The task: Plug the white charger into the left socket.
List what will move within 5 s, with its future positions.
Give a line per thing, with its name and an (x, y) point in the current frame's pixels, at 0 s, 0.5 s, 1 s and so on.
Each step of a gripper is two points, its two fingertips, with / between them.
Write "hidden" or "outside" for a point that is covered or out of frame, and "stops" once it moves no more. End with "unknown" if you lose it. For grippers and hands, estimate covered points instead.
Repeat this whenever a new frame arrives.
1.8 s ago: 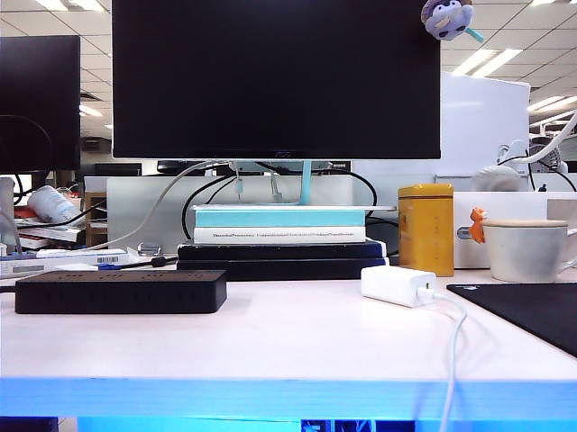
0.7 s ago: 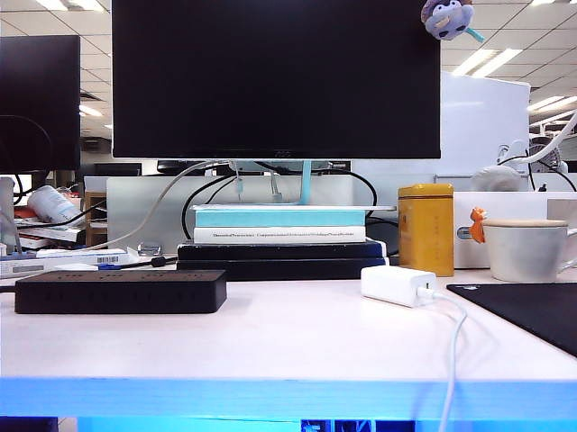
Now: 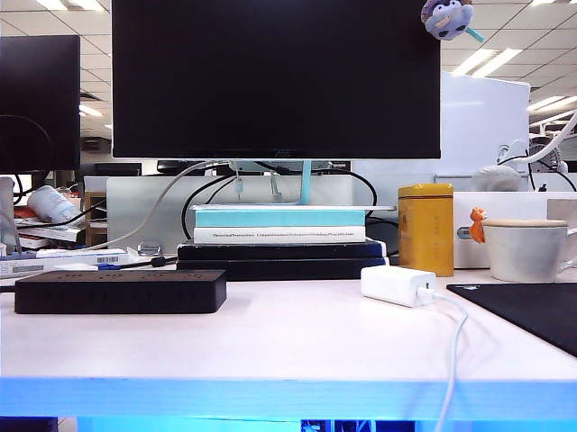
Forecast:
white charger: (398, 285) (398, 285) (398, 285) (398, 285) (398, 285) (398, 285) (397, 284) (335, 183) (268, 70) (216, 5) hidden
robot's left gripper: outside outside outside outside outside outside outside outside outside outside outside/(195, 1)
robot's right gripper: outside outside outside outside (422, 95)/(423, 95) (379, 224)/(430, 227) (384, 291)/(433, 287) (346, 217)/(370, 225) outside/(258, 35) outside outside

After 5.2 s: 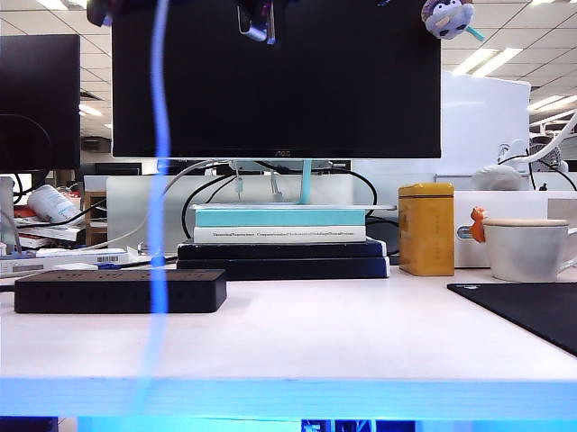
white charger: hidden (175, 1) hidden hidden hidden hidden hidden hidden hidden hidden (198, 36)
robot's left gripper: outside outside outside outside outside outside outside outside outside outside (103, 10)/outside
robot's right gripper: outside outside outside outside outside outside outside outside outside outside (188, 3)/(203, 30)

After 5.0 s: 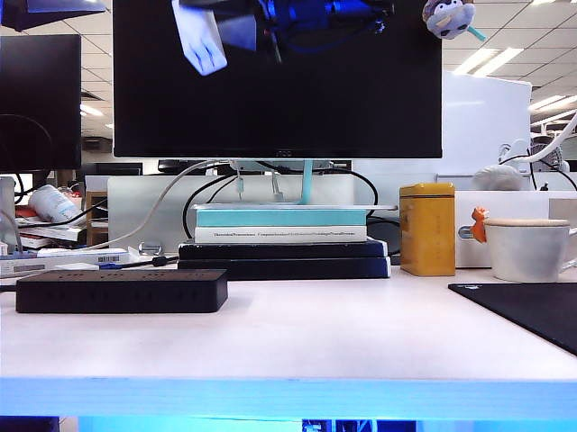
white charger: (198, 36) (187, 100) (181, 175) (185, 209) (183, 200) (175, 199) (180, 213) (182, 220) (184, 227) (190, 228) (191, 231)
robot's left gripper: (102, 10)/outside (100, 10)/outside (75, 86)/(114, 54) (87, 145)/(125, 121) (110, 186)/(150, 177) (111, 205)/(153, 197) (126, 210)/(168, 203) (134, 215)/(176, 209) (133, 215)/(176, 209) (141, 213)/(184, 207) (147, 206)/(189, 200)
robot's right gripper: (188, 8)/(203, 35) (172, 77)/(185, 95) (168, 153)/(179, 166) (171, 187)/(180, 201) (168, 174)/(177, 187) (153, 169)/(163, 182) (160, 188)/(170, 200) (164, 198)/(174, 210) (165, 209)/(176, 219) (174, 207)/(182, 219) (175, 209)/(184, 220)

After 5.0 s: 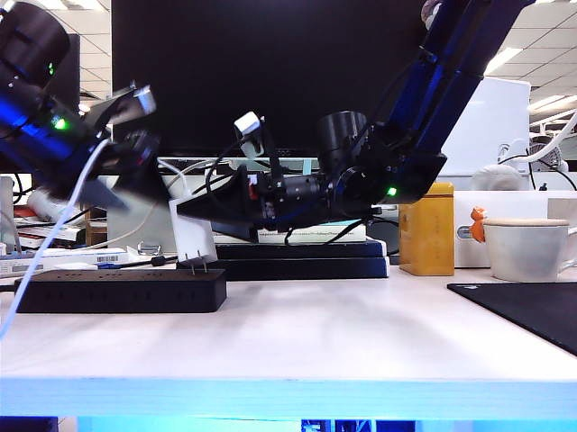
white charger: (193, 230) (175, 225) (174, 209) (172, 208) (168, 213) (160, 217) (163, 229) (165, 229) (165, 231) stops
black power strip: (120, 291) (104, 293) stops
robot's left gripper: (146, 208)/(188, 202) (171, 189)/(210, 179) (161, 178)/(202, 169) (120, 180)/(165, 176) (95, 186)/(144, 190) (88, 179)/(138, 184) (91, 193)/(141, 196) (92, 194)/(142, 197) (91, 196)/(140, 200) (87, 206)/(137, 210) (87, 229)/(139, 231)
robot's right gripper: (175, 209)/(184, 220) (151, 208)/(162, 219) (162, 180)/(170, 195) (157, 179)/(165, 194) (156, 185)/(165, 200) (144, 188)/(154, 202) (148, 204)/(161, 216) (149, 205)/(161, 217) (152, 208)/(164, 220) (154, 210)/(166, 221) (157, 213)/(168, 224)

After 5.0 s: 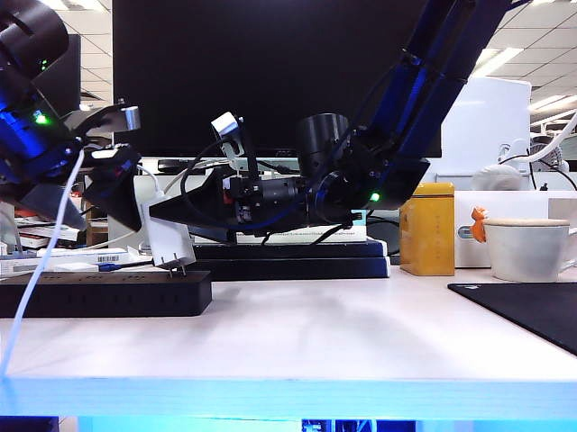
robot's left gripper: (88, 228)/(140, 230) (92, 231)/(146, 229) (102, 239)/(155, 233) (114, 237)/(167, 230) (117, 237)/(169, 231) (120, 238)/(172, 230) (120, 237)/(172, 229) (134, 196)/(184, 182) (130, 204)/(181, 190) (128, 210)/(179, 196) (136, 221)/(184, 207)
robot's right gripper: (157, 214)/(168, 224) (157, 215)/(168, 224) (160, 217)/(171, 225) (165, 218)/(175, 227) (168, 222)/(177, 231) (171, 227)/(180, 235) (171, 228)/(181, 236) (169, 233)/(178, 238) (168, 235)/(177, 239) stops

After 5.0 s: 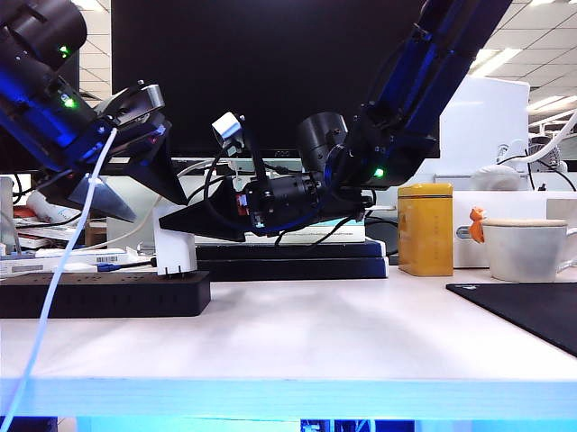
white charger: (175, 239) (177, 239) (179, 239) (179, 239) (179, 239) (178, 239) (178, 242) (177, 245) (177, 246) (177, 246) (161, 244)
black power strip: (101, 293) (101, 293) (101, 293) (101, 293) (101, 293) (101, 293) (101, 293) (101, 293) (101, 293) (101, 293) (86, 293)
robot's left gripper: (135, 221)/(184, 207) (136, 222)/(185, 207) (136, 222)/(185, 207) (136, 223)/(185, 207) (136, 223)/(185, 208) (135, 225)/(184, 209) (135, 228)/(184, 211) (132, 234)/(181, 215) (122, 227)/(173, 210) (89, 187)/(123, 186) (22, 181)/(33, 191)
robot's right gripper: (171, 238)/(179, 240) (173, 270)/(192, 274) (179, 229)/(196, 236) (205, 196)/(207, 197) (191, 200)/(192, 200) (185, 205)/(185, 205) (188, 210)/(188, 210) (178, 214)/(179, 214) (176, 211)/(177, 211) (179, 168)/(180, 168) (207, 79)/(208, 79)

